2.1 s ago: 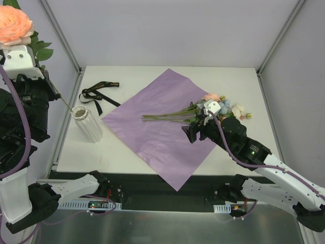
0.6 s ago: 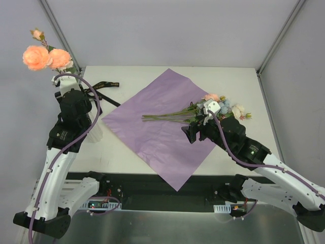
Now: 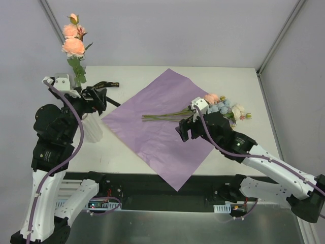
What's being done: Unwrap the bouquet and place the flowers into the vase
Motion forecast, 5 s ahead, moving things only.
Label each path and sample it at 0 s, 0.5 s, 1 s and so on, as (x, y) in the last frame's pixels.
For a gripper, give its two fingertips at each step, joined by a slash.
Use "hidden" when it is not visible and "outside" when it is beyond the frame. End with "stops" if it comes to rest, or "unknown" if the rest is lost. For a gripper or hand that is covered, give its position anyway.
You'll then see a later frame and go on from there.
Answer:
blue flower stem: (196, 109) (196, 109) (196, 109) (196, 109) (196, 109) (196, 109) (196, 108) (193, 101) (183, 85) (172, 88) (164, 93)
robot's left gripper: (82, 86)/(106, 88) (143, 85)/(155, 89) (148, 101)/(159, 104) (148, 101)/(159, 105) (148, 101)/(159, 105) (148, 101)/(159, 105) (148, 101)/(159, 105) (148, 102)/(160, 105) (158, 100)/(165, 105) (165, 102)/(166, 106) (167, 104)/(167, 107)
robot's right gripper: (176, 128)/(190, 119) (182, 114)/(193, 118) (184, 112)/(186, 114) (182, 111)/(183, 114) (184, 111)/(185, 113) (185, 112)/(185, 112) (189, 107)/(189, 107) (192, 101)/(192, 101) (180, 95)/(180, 95) (173, 109)/(173, 109) (165, 117)/(165, 117)

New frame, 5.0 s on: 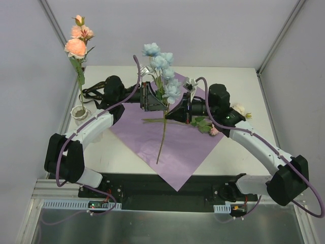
blue flower stem: (163, 94) (163, 93) (164, 93) (127, 80) (91, 66) (62, 56) (46, 52) (46, 55) (65, 66) (75, 88) (79, 88)
robot's left gripper: (167, 104)/(167, 107) (168, 104)/(167, 108) (169, 107)/(169, 109) (169, 108)/(169, 108) (157, 99)/(158, 99) (70, 66)/(71, 66) (63, 66)/(63, 65) (56, 65)/(57, 65) (66, 79)/(74, 77) (51, 82)/(77, 74) (122, 55)/(140, 72)
robot's right gripper: (165, 117)/(165, 117) (165, 116)/(165, 116) (163, 116)/(163, 116) (164, 122)/(167, 115) (187, 125)/(195, 117) (187, 126)/(195, 118) (185, 127)/(194, 118) (184, 127)/(192, 119) (184, 128)/(192, 119) (182, 129)/(189, 121) (178, 126)/(186, 121)

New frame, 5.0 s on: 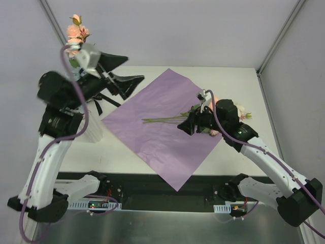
cream white rose stem: (204, 115) (204, 115) (204, 115) (204, 115) (204, 115) (204, 113) (208, 100) (188, 89) (167, 78) (127, 72) (79, 66)
robot's left gripper: (128, 57)/(144, 74) (160, 98)/(169, 104) (157, 102)/(166, 110) (156, 102)/(165, 110) (155, 101)/(165, 110) (155, 101)/(165, 110) (155, 101)/(165, 110) (162, 106)/(171, 116) (170, 109)/(173, 112) (172, 106)/(173, 107) (163, 99)/(163, 99)
robot's right gripper: (178, 126)/(186, 120) (184, 119)/(190, 123) (177, 117)/(178, 119) (177, 117)/(179, 121) (177, 117)/(178, 120) (177, 117)/(177, 117) (181, 104)/(181, 104) (177, 109)/(177, 109) (167, 127)/(167, 127) (168, 129)/(168, 129) (169, 133)/(176, 122)

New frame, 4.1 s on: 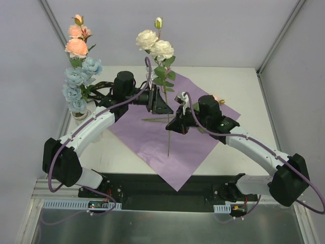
blue flower stem: (80, 88) (80, 88) (80, 88) (77, 91) (73, 93) (77, 91) (76, 92) stops
cream white rose stem: (161, 75) (114, 70) (67, 65) (27, 59) (30, 56) (35, 60) (44, 71) (58, 85) (77, 80) (92, 76) (93, 76)
robot's left gripper: (171, 108)/(174, 111) (172, 105)/(173, 106) (148, 93)/(148, 93) (52, 72)/(53, 71) (50, 73)/(51, 73) (61, 73)/(62, 73) (60, 85)/(77, 83) (63, 84)/(90, 86) (149, 91)/(153, 113) (163, 106)/(171, 113) (160, 115)/(168, 122)
robot's right gripper: (166, 127)/(166, 127) (168, 129)/(168, 129) (172, 130)/(180, 119) (177, 127)/(188, 117) (178, 128)/(189, 117) (178, 127)/(189, 117) (178, 128)/(189, 118) (177, 128)/(188, 119) (181, 118)/(192, 120) (182, 126)/(185, 131) (178, 121)/(180, 126)

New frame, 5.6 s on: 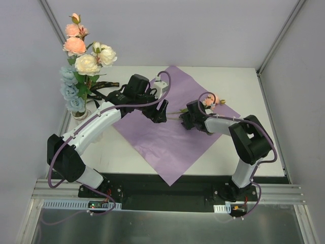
pink rose stem: (193, 123) (196, 117) (204, 105) (186, 102) (170, 103) (173, 98) (166, 98) (139, 89) (60, 87) (54, 90) (48, 92)
robot's left gripper: (159, 112)/(167, 120) (159, 113)/(168, 121) (159, 113)/(167, 121) (166, 114)/(172, 123) (168, 113)/(172, 119) (164, 109)/(170, 117) (168, 115)/(169, 115) (153, 104)/(153, 105) (63, 89)/(64, 89) (53, 94)/(54, 93) (62, 95)/(63, 95)
robot's right gripper: (180, 117)/(183, 122) (185, 119)/(185, 119) (195, 114)/(195, 114) (175, 116)/(176, 116) (164, 126)/(165, 126) (168, 120)/(168, 120) (162, 125)/(162, 125) (168, 124)/(178, 115) (175, 122)/(186, 112) (177, 125)/(188, 115) (178, 126)/(189, 116)

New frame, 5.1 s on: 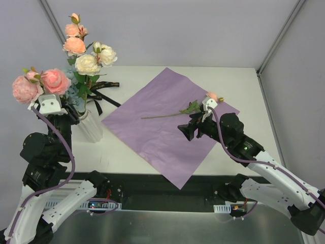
pink rose stem: (47, 93) (65, 104) (68, 105) stops
short peach rose stem: (189, 107) (189, 107) (189, 107) (189, 107) (189, 107) (189, 107) (189, 107) (190, 103) (186, 94) (173, 96) (168, 92)
robot's left gripper: (60, 97)/(68, 96) (51, 99)/(77, 98) (130, 79)/(145, 96) (162, 100)/(169, 106) (154, 107)/(162, 113) (153, 105)/(162, 112) (153, 104)/(161, 111) (153, 104)/(161, 111) (154, 105)/(163, 112) (162, 109)/(168, 114) (163, 107)/(170, 113)
robot's right gripper: (178, 126)/(189, 116) (177, 126)/(188, 117) (174, 118)/(186, 115) (187, 114)/(194, 121) (184, 107)/(188, 114) (181, 108)/(183, 113) (181, 112)/(183, 116) (183, 112)/(183, 112) (194, 84)/(194, 84) (178, 111)/(178, 111) (172, 108)/(172, 108)

